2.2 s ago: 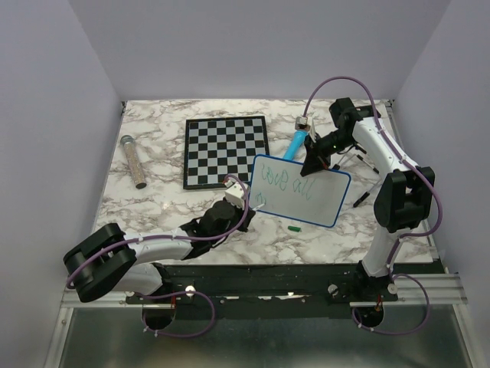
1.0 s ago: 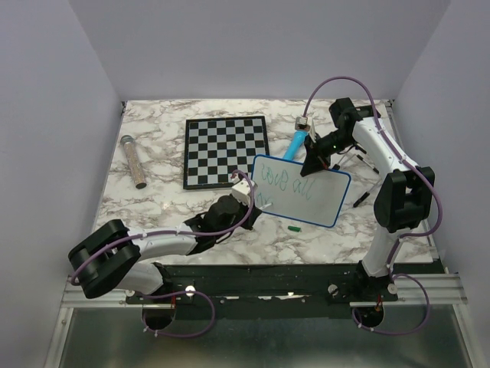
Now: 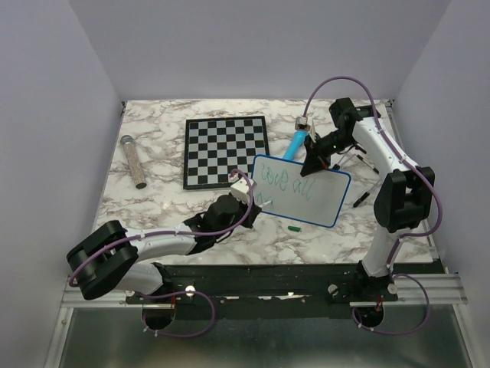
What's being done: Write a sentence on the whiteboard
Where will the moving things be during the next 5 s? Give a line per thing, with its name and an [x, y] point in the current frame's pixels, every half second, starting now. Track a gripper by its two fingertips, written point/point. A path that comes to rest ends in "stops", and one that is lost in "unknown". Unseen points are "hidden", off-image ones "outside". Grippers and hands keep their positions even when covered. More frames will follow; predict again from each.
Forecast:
white marker with green tip: [257, 208] [258, 208] [258, 209] [259, 209] [261, 209] [262, 209] [263, 209] [264, 210] [265, 212] stops
robot's left gripper: [260, 207]/[260, 207] [263, 208]/[264, 209] [262, 210]/[262, 210] [260, 207]/[260, 207] [258, 208]/[258, 208] [262, 211]/[263, 211] [266, 208]/[267, 209] [265, 209]/[265, 209] [267, 212]/[268, 212] [270, 208]/[270, 208] [270, 208]/[270, 208]

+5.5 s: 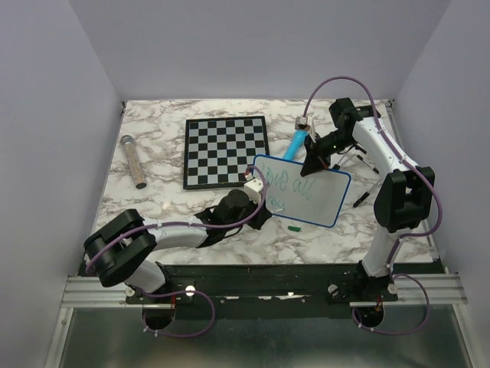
white marker with green tip: [269, 213] [272, 209] [272, 208] [273, 210] [272, 214] [272, 211] [274, 209] [277, 206] [279, 210] [279, 213] [288, 203]
robot's left gripper: [271, 213]/[271, 213] [274, 208]/[275, 208] [275, 207]/[275, 207] [274, 210]/[275, 211] [273, 213]/[274, 213] [274, 211]/[275, 212] [275, 208]/[275, 208] [278, 205]/[279, 205] [280, 208]/[281, 209] [280, 212]/[280, 212] [290, 201]/[290, 202]

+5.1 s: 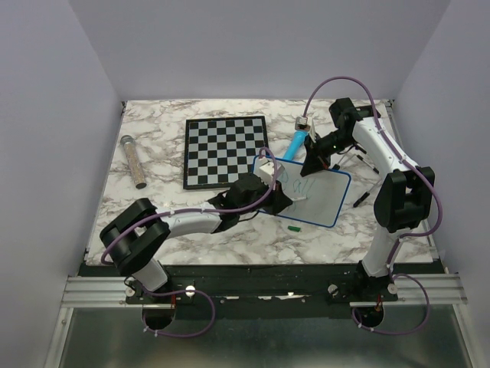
white marker with green tip: [290, 201] [289, 205] [287, 211] [286, 214] [287, 211] [286, 207] [284, 209] [282, 214] stops
robot's left gripper: [291, 201]/[292, 201] [291, 204]/[292, 204] [287, 211]/[288, 211] [287, 213]/[288, 214] [287, 210]/[288, 210] [287, 205]/[288, 205] [282, 209]/[283, 210] [283, 213]/[283, 214] stops

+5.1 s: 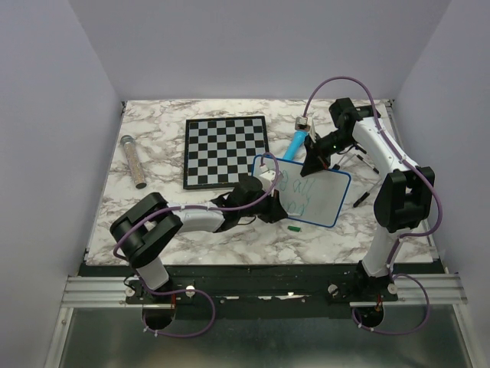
robot's left gripper: [286, 214]/[286, 214] [289, 215]/[289, 215] [292, 207]/[292, 207] [288, 213]/[288, 213] [291, 216]/[291, 216] [296, 216]/[297, 217] [295, 215]/[295, 215] [290, 213]/[290, 213] [287, 212]/[287, 212] [289, 213]/[289, 214] [292, 222]/[292, 223]

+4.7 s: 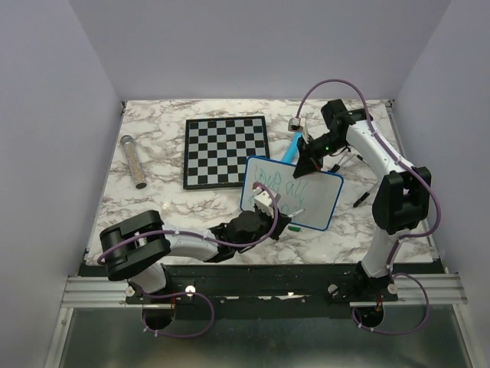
white marker with green tip: [289, 217] [290, 218] [291, 220] [292, 221] [293, 223] [294, 226] [295, 224] [298, 221] [297, 223] [292, 226] [289, 228]
robot's left gripper: [290, 217]/[290, 217] [291, 222]/[292, 223] [293, 219]/[294, 220] [293, 220]/[293, 220] [294, 221]/[294, 222] [294, 225]/[294, 225] [295, 224]/[295, 225] [299, 219]/[300, 219] [298, 221]/[298, 221] [293, 227]/[293, 227] [287, 224]/[288, 224]

